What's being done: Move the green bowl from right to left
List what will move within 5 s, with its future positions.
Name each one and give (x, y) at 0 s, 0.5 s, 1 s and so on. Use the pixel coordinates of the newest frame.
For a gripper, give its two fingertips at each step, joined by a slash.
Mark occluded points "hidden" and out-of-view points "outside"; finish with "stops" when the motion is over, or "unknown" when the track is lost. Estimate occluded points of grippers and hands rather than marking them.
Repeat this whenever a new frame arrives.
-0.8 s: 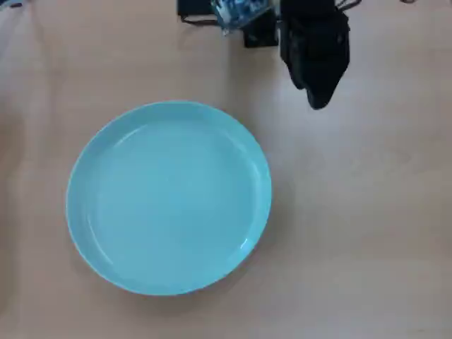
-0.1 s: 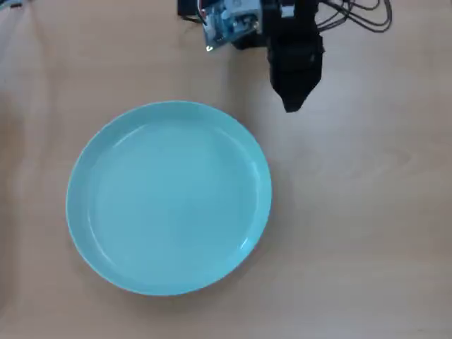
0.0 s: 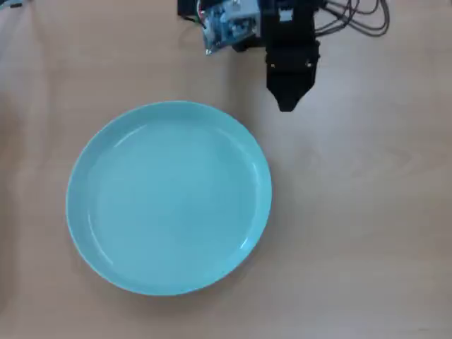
turquoise shallow bowl: (169, 198) (169, 198) (169, 198) (169, 198) (170, 197) (174, 196) (203, 208) (281, 224) (359, 210) (418, 178) (447, 157)
gripper: (281, 110)/(282, 97) (262, 115)/(272, 104) (244, 133)/(258, 126) (238, 145)/(251, 138) (234, 152)/(248, 145) (246, 147)/(246, 147) (263, 149)/(263, 149) (325, 150)/(325, 150) (370, 128)/(370, 128) (415, 97)/(415, 97) (429, 82)/(429, 82)

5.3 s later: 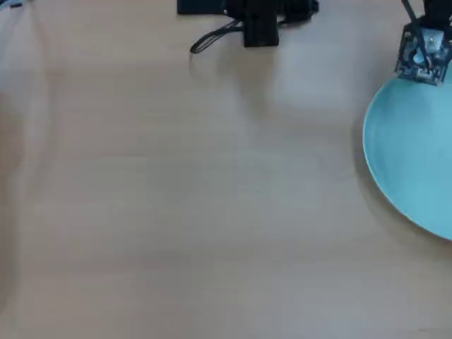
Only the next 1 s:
gripper: (430, 81)/(430, 81) (445, 81)/(439, 77) (442, 79)/(429, 69)

